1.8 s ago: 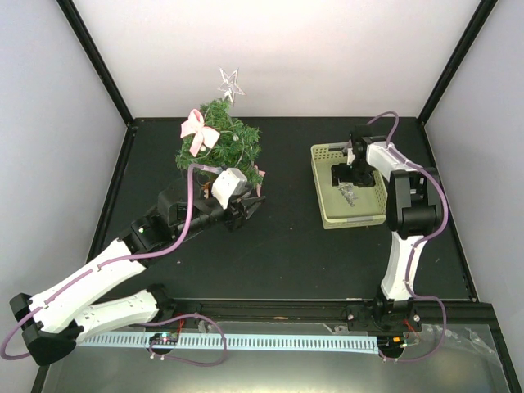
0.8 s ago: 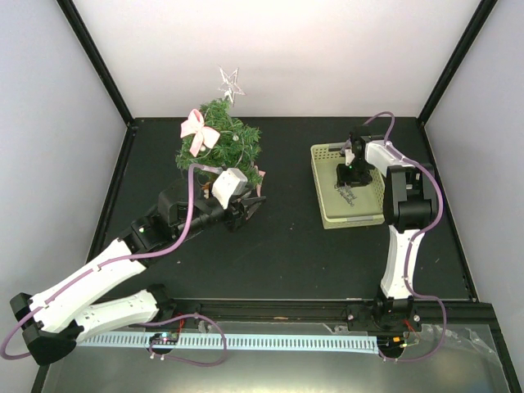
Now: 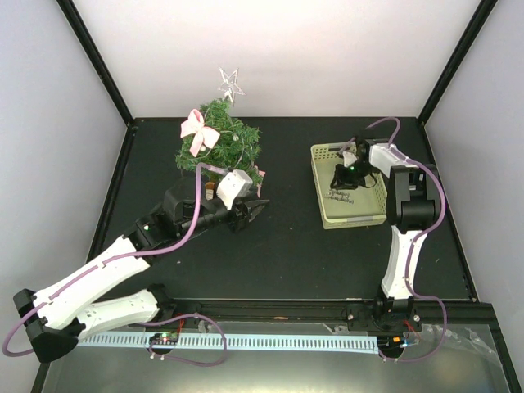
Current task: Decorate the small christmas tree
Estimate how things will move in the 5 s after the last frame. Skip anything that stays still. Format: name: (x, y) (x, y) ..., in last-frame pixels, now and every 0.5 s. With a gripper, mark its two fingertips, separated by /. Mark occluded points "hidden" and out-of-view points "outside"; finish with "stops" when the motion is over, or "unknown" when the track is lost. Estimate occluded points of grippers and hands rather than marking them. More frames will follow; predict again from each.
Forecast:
silver Merry Christmas ornament: (340, 196) (340, 199) (340, 198) (337, 199) (333, 199) (330, 201) (324, 200) (319, 200) stops
robot's left gripper: (258, 190)/(268, 202) (268, 191)/(277, 203) (307, 187)/(314, 194) (320, 206)/(327, 209) (321, 202)/(326, 205) (323, 200)/(328, 202) (322, 200)/(327, 202) (319, 197)/(325, 200) (314, 196)/(321, 198) (314, 201)/(319, 203) (308, 198)/(315, 201)
robot's right gripper: (331, 187)/(336, 188) (332, 187)/(342, 189) (339, 186)/(353, 189) (335, 202)/(344, 205) (328, 185)/(340, 190) (325, 186)/(337, 191) (315, 189)/(324, 195) (314, 185)/(320, 191) (319, 189)/(326, 194) (314, 194)/(323, 198) (315, 194)/(323, 198)

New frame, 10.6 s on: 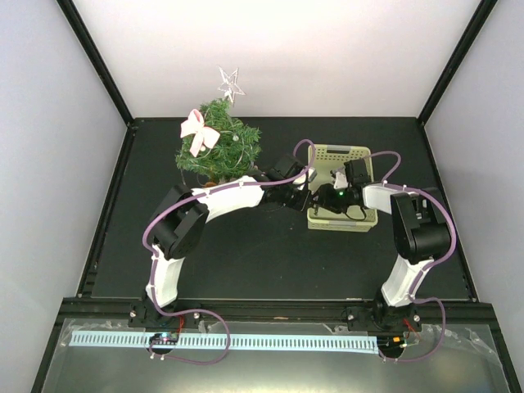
silver Merry Christmas ornament: (315, 203) (315, 203) (315, 202) (315, 200) (318, 193) (326, 196) (327, 196) (328, 196) (329, 195) (332, 194) (338, 193)
robot's right gripper: (309, 200)/(318, 204) (308, 198)/(317, 204) (308, 200)/(313, 203) (309, 199)/(310, 200) (313, 195)/(313, 195) (324, 184)/(340, 187) (322, 194)/(337, 186) (317, 204)/(330, 192) (322, 198)/(330, 191) (331, 192)/(337, 189) (329, 182)/(345, 178)

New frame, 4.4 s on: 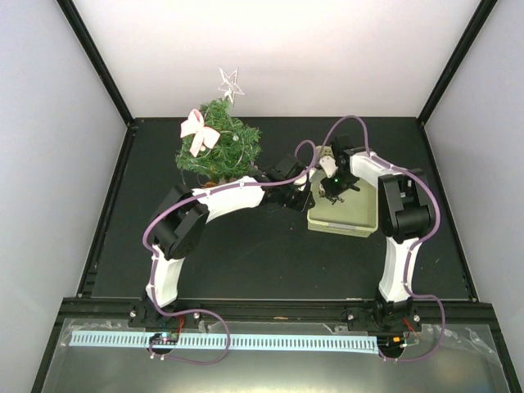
silver Merry Christmas ornament: (331, 195) (337, 193) (338, 193) (339, 193) (336, 190) (328, 194) (321, 197) (321, 197) (320, 198) (318, 195) (319, 191)
robot's right gripper: (328, 194)/(333, 190) (331, 181)/(344, 179) (327, 196)/(344, 187) (334, 196)/(344, 191) (333, 190)/(340, 188) (325, 188)/(331, 188) (318, 192)/(323, 194) (322, 187)/(327, 189) (320, 198)/(324, 199) (318, 197)/(322, 199) (320, 192)/(320, 192)

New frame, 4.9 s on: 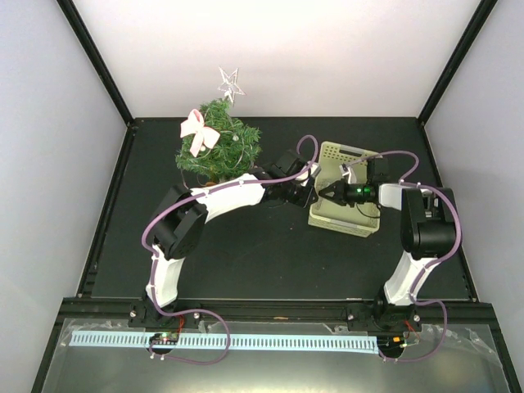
silver Merry Christmas ornament: (317, 192) (329, 184) (337, 163) (325, 152) (300, 170) (286, 181) (280, 187) (279, 187) (262, 172) (247, 161) (242, 162)
robot's left gripper: (313, 198)/(317, 200) (312, 199)/(319, 201) (315, 183)/(327, 188) (290, 167)/(299, 175) (261, 182)/(267, 189) (267, 187)/(271, 190) (270, 190)/(271, 190) (271, 192)/(271, 192) (246, 172)/(246, 172) (235, 164)/(235, 164) (234, 166)/(234, 166)
robot's right gripper: (319, 193)/(321, 194) (328, 187)/(328, 187) (346, 159)/(346, 159) (329, 151)/(329, 151) (297, 173)/(297, 173) (283, 186)/(283, 186) (279, 188)/(279, 188) (276, 198)/(281, 190) (280, 211)/(309, 182) stops

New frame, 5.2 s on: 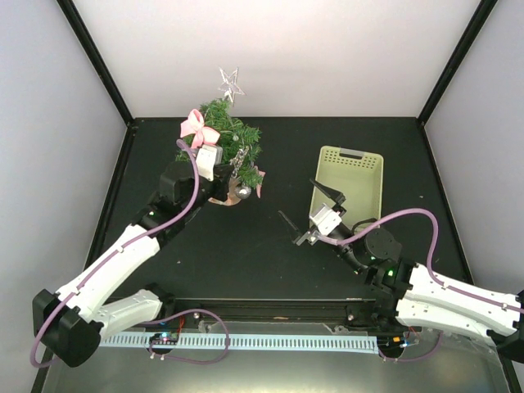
robot's left gripper: (232, 166)/(232, 166) (233, 169)/(233, 169) (232, 170)/(233, 171) (233, 172)/(233, 172) (234, 169)/(234, 169) (234, 170)/(238, 170) (230, 167)/(237, 168) (225, 165)/(235, 167) (220, 163)/(233, 166) (191, 156)/(219, 168) (165, 201)/(194, 212)
robot's right gripper: (279, 212)/(309, 181) (279, 213)/(310, 181) (279, 214)/(309, 182) (279, 214)/(309, 182) (279, 214)/(309, 182) (280, 215)/(309, 183) (280, 215)/(309, 183) (280, 216)/(310, 183) (278, 218)/(307, 186) (286, 204)/(319, 178) (301, 203)/(335, 191)

